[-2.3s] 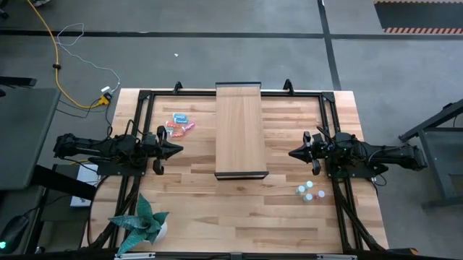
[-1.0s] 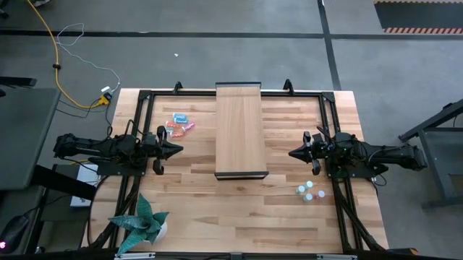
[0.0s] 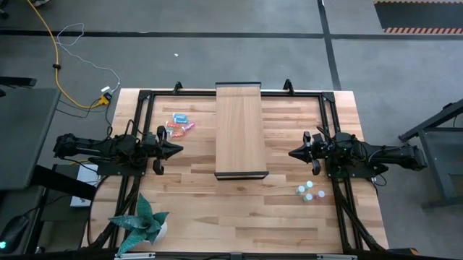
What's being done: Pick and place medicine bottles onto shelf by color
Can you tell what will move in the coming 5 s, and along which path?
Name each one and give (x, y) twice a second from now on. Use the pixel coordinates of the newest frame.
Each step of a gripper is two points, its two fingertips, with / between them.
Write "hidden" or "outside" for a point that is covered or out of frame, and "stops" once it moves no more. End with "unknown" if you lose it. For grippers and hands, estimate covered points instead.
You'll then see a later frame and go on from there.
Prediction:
red medicine bottle: (178, 134) (178, 134) (178, 134) (178, 134) (178, 134) (178, 134) hidden hidden hidden hidden (194, 123)
robot's left gripper: (183, 149)/(183, 149) (183, 149)/(183, 149) (182, 143)/(182, 144) (178, 119)/(182, 127) (175, 128)/(182, 137) (171, 133)/(178, 142) (178, 130)/(184, 138) (174, 134)/(178, 142) (177, 135)/(179, 139) (177, 133)/(179, 137) (188, 130)/(189, 134)

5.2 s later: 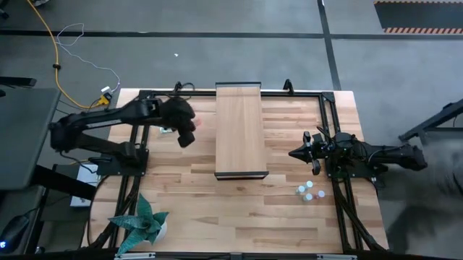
red medicine bottle: (194, 123) (207, 120) (215, 129) (218, 126) (223, 127) (225, 127) (226, 126) (226, 126) (232, 125) (241, 120) (240, 115)
robot's left gripper: (193, 124)/(195, 127) (209, 119)/(210, 124) (216, 128)/(217, 132) (221, 124)/(222, 129) (224, 126)/(225, 130) (225, 125)/(226, 129) (225, 125)/(226, 129) (225, 125)/(226, 129) (225, 122)/(225, 130) (217, 115)/(220, 127) (218, 110)/(220, 122)
robot's right gripper: (289, 154)/(289, 154) (289, 154)/(289, 154) (294, 137)/(294, 137) (272, 132)/(272, 131) (239, 133)/(241, 121) (227, 133)/(228, 122) (228, 131)/(229, 123) (228, 129)/(228, 125) (231, 128)/(231, 123) (246, 127)/(246, 123) (249, 117)/(249, 112)

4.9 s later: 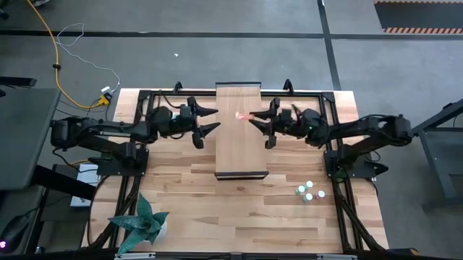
red medicine bottle: (245, 116) (224, 110) (214, 108) (213, 108) (212, 108) (212, 108) (211, 107) (217, 105) (220, 101) (222, 97) (223, 93)
robot's left gripper: (218, 111)/(221, 123) (220, 112)/(221, 124) (211, 104)/(211, 116) (212, 100)/(213, 112) (214, 101)/(214, 111) (214, 103)/(214, 107) (214, 102)/(214, 106) (219, 100)/(220, 104) (228, 96)/(230, 100) (223, 91)/(225, 94) (224, 89)/(227, 92)
robot's right gripper: (249, 119)/(250, 114) (228, 113)/(228, 108) (219, 112)/(220, 107) (219, 114)/(219, 109) (218, 112)/(218, 107) (216, 112)/(217, 107) (216, 110)/(216, 103) (228, 110)/(230, 100) (261, 112)/(263, 103) stops

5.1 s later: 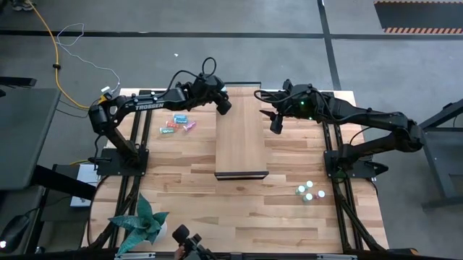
robot's left gripper: (223, 89)/(226, 91) (222, 90)/(225, 94) (221, 88)/(227, 95) (217, 80)/(224, 88) (211, 102)/(214, 112) (202, 112)/(203, 122) (204, 120)/(205, 130) stops
robot's right gripper: (261, 111)/(264, 101) (261, 111)/(264, 101) (260, 110)/(263, 101) (260, 110)/(263, 101) (265, 117)/(269, 108) (293, 156)/(298, 150) (298, 182)/(306, 176) (299, 189)/(306, 182) (300, 187)/(307, 181) (298, 192)/(305, 186) (298, 192)/(305, 186)

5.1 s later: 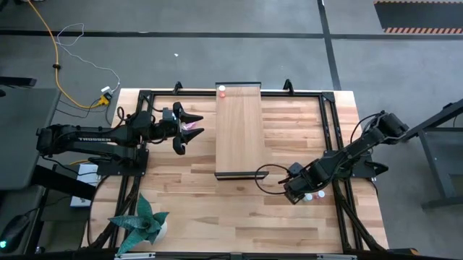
robot's right gripper: (298, 192)/(305, 186) (299, 192)/(305, 187) (300, 189)/(304, 186) (298, 153)/(301, 149) (268, 106)/(271, 101) (261, 99)/(263, 95) (256, 97)/(259, 94) (255, 97)/(259, 94) (251, 96)/(256, 90) (259, 92)/(263, 85) (276, 117)/(280, 110)

